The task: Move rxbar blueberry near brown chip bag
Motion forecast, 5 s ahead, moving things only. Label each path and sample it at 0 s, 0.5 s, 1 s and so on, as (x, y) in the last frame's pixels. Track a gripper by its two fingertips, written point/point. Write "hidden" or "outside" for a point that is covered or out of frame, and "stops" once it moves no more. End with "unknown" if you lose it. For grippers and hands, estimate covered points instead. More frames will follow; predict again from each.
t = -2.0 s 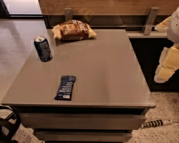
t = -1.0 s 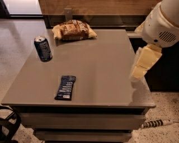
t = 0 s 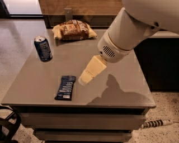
robot gripper with yellow fingers: (81, 83)/(104, 38) (79, 80)/(104, 38) (73, 75)/(104, 40) (68, 71)/(109, 51) (62, 73)/(109, 61) (55, 77)/(103, 69) (46, 80)/(93, 73) (49, 86)/(94, 82) (51, 89)/(95, 86) (54, 91)/(96, 86) (57, 91)/(92, 87)

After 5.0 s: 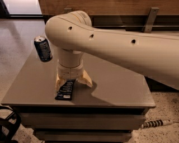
dark blue rxbar blueberry bar: (67, 87) (75, 86) (81, 83) (85, 79) (86, 68) (87, 54) (86, 41) (89, 37) (91, 34) (94, 32) (96, 29)
robot gripper with yellow fingers: (57, 91)/(92, 87) (68, 89)/(88, 86) (73, 85)/(89, 83) (77, 81)/(93, 80) (79, 69)/(94, 69) (80, 54)/(94, 55) (79, 40)/(92, 42) (81, 36)/(94, 38) (84, 33)/(96, 37) (87, 31)/(99, 34) (89, 28)/(101, 32)

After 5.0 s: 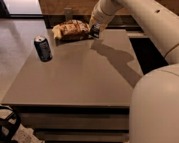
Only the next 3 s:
dark blue rxbar blueberry bar: (96, 29) (96, 30) (96, 32) (99, 36) (100, 37) (98, 39) (96, 43)
robot gripper with yellow fingers: (89, 28)/(101, 32) (90, 28)/(100, 33) (91, 29)/(101, 34) (94, 32)/(104, 39) (94, 34)/(104, 40) (91, 32)/(106, 41) (84, 25)/(112, 44)

